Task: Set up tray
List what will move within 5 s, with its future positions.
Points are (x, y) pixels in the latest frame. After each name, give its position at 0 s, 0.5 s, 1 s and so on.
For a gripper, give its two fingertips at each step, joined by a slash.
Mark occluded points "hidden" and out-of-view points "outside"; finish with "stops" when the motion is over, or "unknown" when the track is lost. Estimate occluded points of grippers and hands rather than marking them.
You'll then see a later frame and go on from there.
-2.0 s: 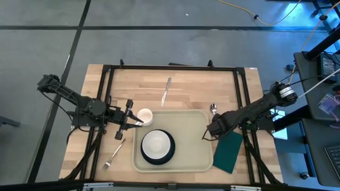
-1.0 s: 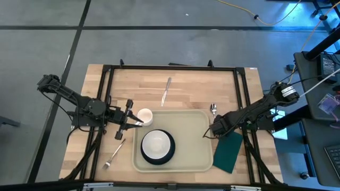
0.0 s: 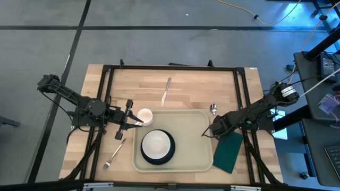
dark green napkin: (228, 151) (224, 156) (221, 160) (215, 160) (204, 154) (194, 147) (193, 144) stops
robot's right gripper: (226, 132)/(227, 131) (229, 133)/(229, 133) (224, 140)/(224, 140) (206, 150)/(206, 150) (188, 137)/(188, 137) (187, 130)/(187, 130) (186, 126)/(186, 126) (186, 127)/(187, 126) (186, 128)/(187, 125) (193, 122)/(193, 118) (214, 117)/(218, 115)

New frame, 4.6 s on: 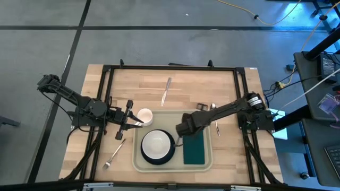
metal spoon: (215, 117) (215, 117) (215, 117) (215, 117) (215, 117) (213, 121) (205, 130) (198, 138) (198, 141) stops
robot's left gripper: (144, 123)/(143, 127) (144, 123)/(143, 127) (145, 125)/(144, 128) (148, 127)/(147, 130) (148, 127)/(147, 130) (148, 127)/(147, 130) (148, 128)/(147, 131) (147, 131)/(145, 134) stops
robot's right gripper: (198, 121)/(199, 117) (217, 116)/(221, 114) (215, 117)/(218, 116) (212, 119)/(216, 118) (214, 119)/(216, 118) (215, 119)/(215, 119) (197, 127)/(197, 127) (194, 139)/(195, 139) (197, 141)/(198, 141) stops

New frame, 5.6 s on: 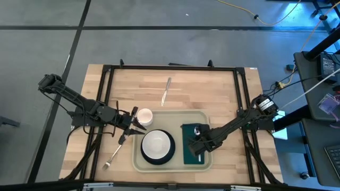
robot's left gripper: (147, 131)/(145, 134) (147, 131)/(145, 134) (147, 130)/(146, 133) (147, 130)/(146, 134) (147, 129)/(146, 133) (148, 126)/(147, 129) (148, 127)/(146, 132) (147, 126)/(145, 133) (124, 132)/(125, 139) (112, 151)/(117, 155) (113, 156)/(119, 159)
robot's right gripper: (198, 141)/(199, 141) (204, 130)/(205, 130) (205, 114)/(205, 114) (193, 98)/(193, 98) (193, 88)/(194, 88) (190, 99)/(190, 99) (190, 99)/(190, 99) stops

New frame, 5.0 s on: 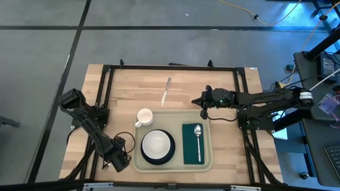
metal fork: (114, 155) (114, 155) (116, 155) (118, 154) (133, 143) (152, 129) (172, 116) (180, 123) (187, 130) (187, 135) (189, 138)
robot's left gripper: (113, 156)/(119, 159) (112, 156)/(117, 159) (113, 157)/(114, 158) (116, 156)/(116, 156) (123, 153)/(123, 153) (145, 126)/(145, 126) (168, 116)/(168, 116) (177, 123)/(177, 123) (183, 129)/(182, 129) (189, 133)/(188, 133) (190, 137)/(189, 137)
robot's right gripper: (191, 101)/(192, 101) (191, 101)/(191, 101) (191, 101)/(191, 101) (191, 101)/(192, 101) (192, 102)/(192, 101) (191, 101)/(192, 101) (192, 102)/(192, 102) (195, 108)/(195, 108) (195, 111)/(195, 111) stops

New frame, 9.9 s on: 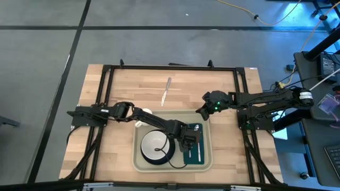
robot's left gripper: (189, 138)/(188, 138) (190, 140)/(190, 140) (190, 142)/(189, 142) (190, 142)/(189, 142) (190, 141)/(188, 141) (192, 134)/(189, 135) (180, 95)/(179, 98) (168, 60)/(168, 62) (170, 62)/(170, 62) (158, 70)/(158, 71) (152, 78)/(152, 78)
robot's right gripper: (196, 111)/(196, 111) (196, 111)/(196, 111) (196, 112)/(196, 111) (196, 112)/(196, 111) (196, 112)/(196, 111) (196, 112)/(196, 112) (197, 112)/(197, 112) (193, 101)/(193, 101) (195, 100)/(195, 100) (191, 103)/(192, 99) (188, 102)/(190, 93)

